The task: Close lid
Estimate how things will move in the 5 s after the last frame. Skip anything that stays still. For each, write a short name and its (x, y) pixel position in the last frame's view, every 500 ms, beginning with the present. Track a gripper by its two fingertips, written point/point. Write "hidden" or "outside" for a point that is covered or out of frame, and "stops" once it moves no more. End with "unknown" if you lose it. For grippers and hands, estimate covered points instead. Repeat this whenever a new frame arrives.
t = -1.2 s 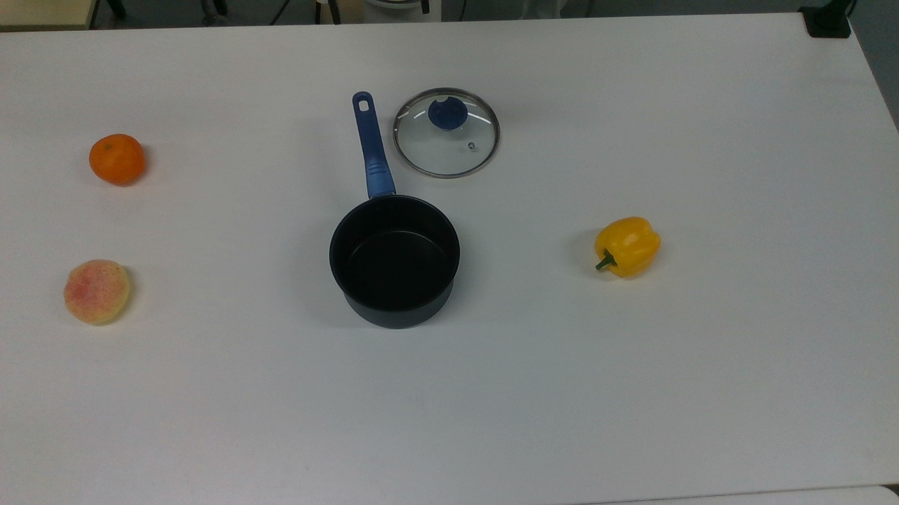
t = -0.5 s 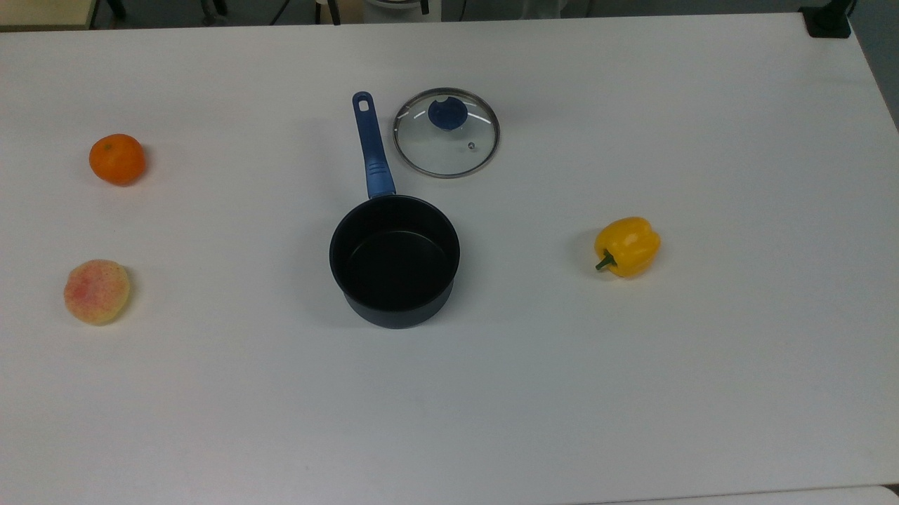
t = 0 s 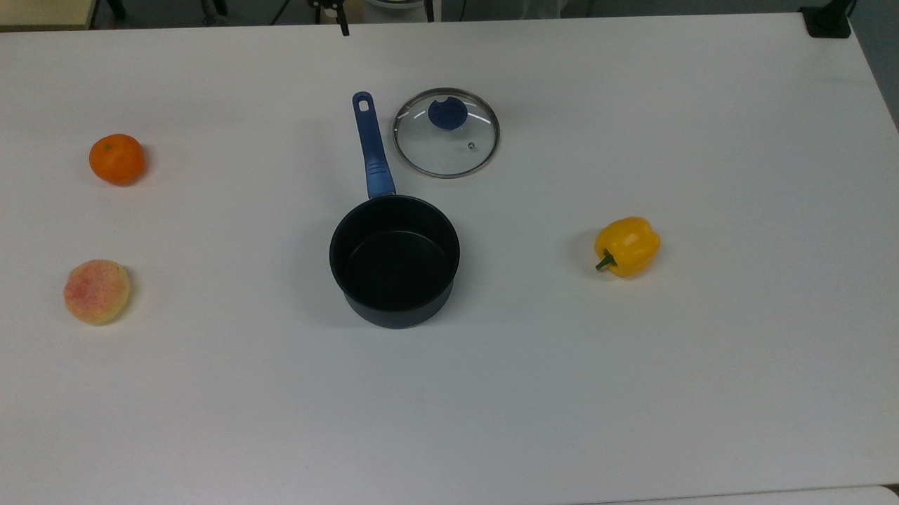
glass lid with blue knob: (447, 132) (447, 132) (447, 132) (447, 132) (447, 132) (447, 132) (444, 133) (450, 115) (472, 90) (479, 77) (442, 105)
black two-finger gripper: (346, 35)/(430, 21) (369, 40)/(447, 22) (401, 30)/(473, 11) (407, 50)/(475, 39) (412, 95)/(475, 86) (417, 119)/(477, 110) (426, 126)/(469, 119) (439, 108)/(478, 102) (462, 83)/(501, 76) (465, 66)/(510, 61) (423, 91)/(475, 89)

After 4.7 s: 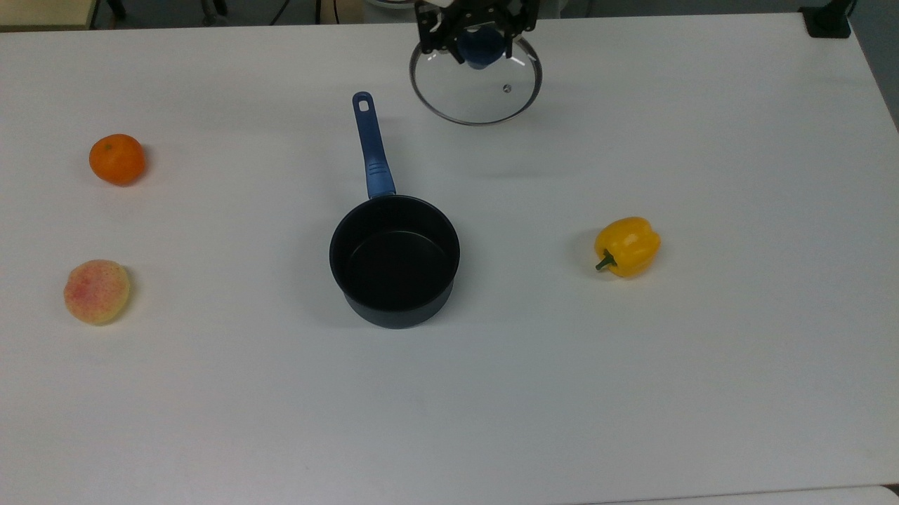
glass lid with blue knob: (476, 74) (424, 126) (418, 181) (410, 219) (395, 246) stops
black two-finger gripper: (461, 62)/(508, 58) (404, 112)/(457, 110) (397, 170)/(449, 170) (389, 206)/(440, 209) (371, 236)/(419, 240) (371, 241)/(420, 245) (367, 241)/(424, 245) (360, 230)/(435, 238) (358, 175)/(441, 179) (351, 82)/(436, 84) (343, 24)/(428, 27)

